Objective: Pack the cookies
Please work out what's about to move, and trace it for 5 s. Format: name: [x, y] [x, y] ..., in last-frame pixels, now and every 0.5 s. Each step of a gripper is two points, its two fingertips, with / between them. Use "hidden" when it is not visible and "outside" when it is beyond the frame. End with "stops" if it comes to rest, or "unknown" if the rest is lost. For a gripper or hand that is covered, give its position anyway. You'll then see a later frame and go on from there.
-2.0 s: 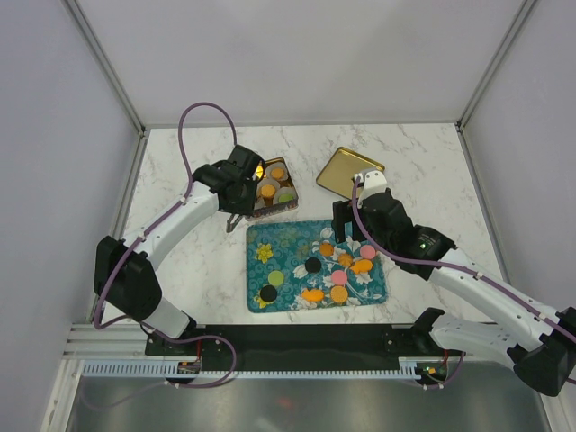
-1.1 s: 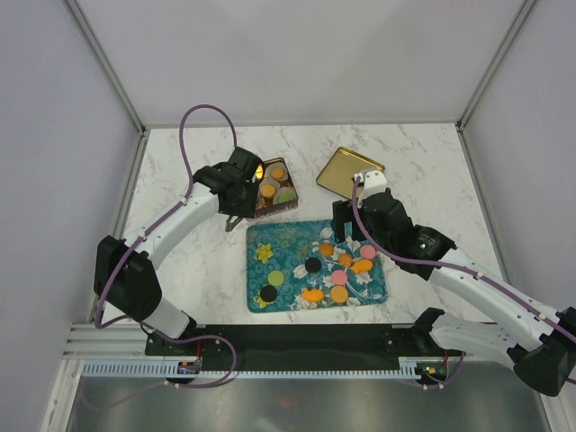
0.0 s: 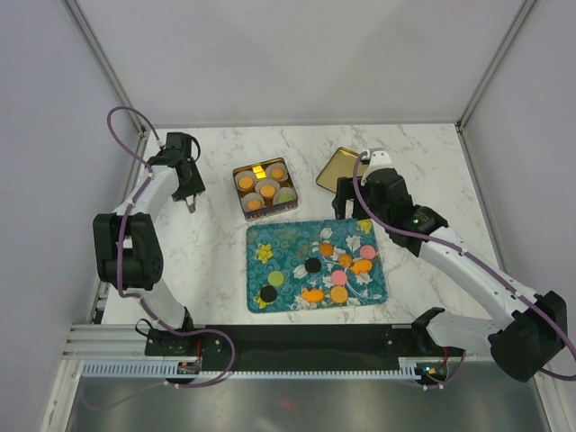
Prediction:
Santa tin lid with gold inside: [350, 175] [350, 175] [350, 175] [350, 175] [350, 175] [350, 175] [350, 175] [350, 175] [352, 169] [343, 163] [314, 171]
metal tongs: [187, 187] [190, 197] [193, 207] [194, 212] stops
robot's left gripper: [184, 197]/[198, 192] [186, 216]/[201, 210] [181, 217]/[205, 207] [218, 188]/[246, 184] [245, 215]/[271, 220] [244, 222]/[269, 229] [243, 224]/[268, 231] [244, 222]/[270, 228] [245, 206]/[271, 209] [265, 181]/[288, 182] [279, 165]/[297, 163]
robot's right gripper: [334, 202]/[365, 198] [334, 200]/[364, 198] [334, 201]/[364, 199] [352, 178]/[381, 184] [369, 173]/[388, 182] [373, 178]/[384, 183] [374, 183]/[380, 186] [377, 184]/[377, 184] [383, 175]/[383, 175] [377, 165]/[377, 165] [339, 176]/[339, 176]

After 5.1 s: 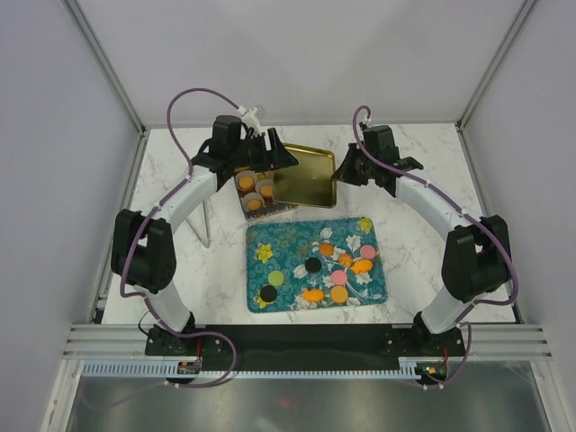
Santa tin lid with gold inside: [304, 175] [303, 170] [288, 172] [288, 178] [287, 182] [288, 180] [292, 178] [283, 154] hidden [258, 162] [261, 168]
robot's left gripper: [282, 164]/[297, 162] [287, 171]/[289, 171] [275, 171]/[277, 170] [272, 178]/[274, 177] [271, 182]/[273, 181] [270, 183]/[273, 181] [263, 181]/[276, 173] [227, 129]/[243, 115] [191, 133]/[209, 116] [222, 179]/[240, 164] [224, 183]/[241, 168]
robot's right gripper: [335, 177]/[335, 177] [333, 173]/[333, 173] [304, 172]/[327, 164] [270, 228]/[286, 204] [277, 213]/[288, 192] [281, 198]/[287, 187] [284, 192]/[286, 189] [278, 184]/[281, 180] [267, 144]/[269, 142] [266, 154]/[266, 156] [270, 160]/[270, 162]

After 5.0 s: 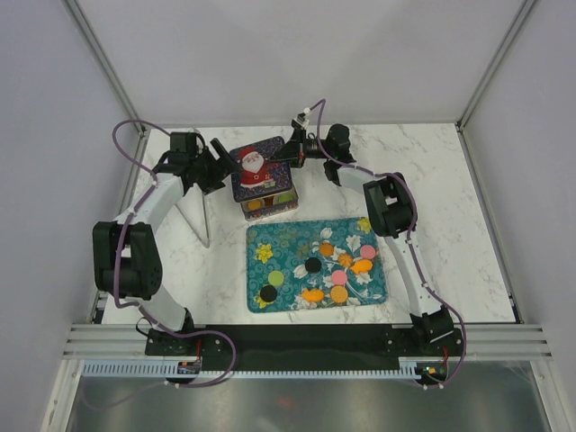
Santa tin lid with gold inside: [261, 168] [261, 177] [262, 177] [264, 179] [266, 181] [268, 181] [269, 182] [271, 184] [272, 186] stops
robot's left gripper: [224, 183]/[241, 169] [230, 193]/[247, 179] [232, 198]/[248, 184] [235, 199]/[251, 186] [237, 199]/[253, 186] [239, 199]/[255, 187] [240, 197]/[257, 187] [244, 197]/[262, 188] [246, 199]/[266, 192] stops
robot's right gripper: [270, 161]/[270, 163] [270, 170]/[271, 172] [271, 170]/[272, 172] [280, 172]/[280, 176] [291, 173]/[291, 178] [299, 171]/[301, 177] [298, 178]/[305, 183] [290, 183]/[300, 188] [290, 185]/[300, 190] [289, 187]/[301, 190] [287, 188]/[300, 190]

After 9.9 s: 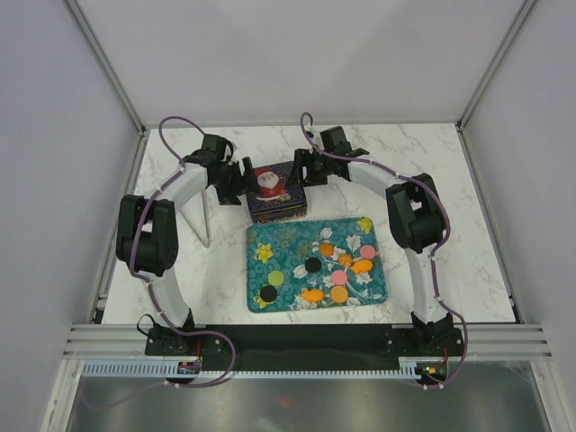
robot's left gripper: [241, 202]/[262, 194] [247, 199]/[265, 191] [249, 197]/[262, 191] [249, 193]/[261, 188] [248, 193]/[261, 188] [249, 197]/[261, 193] stops

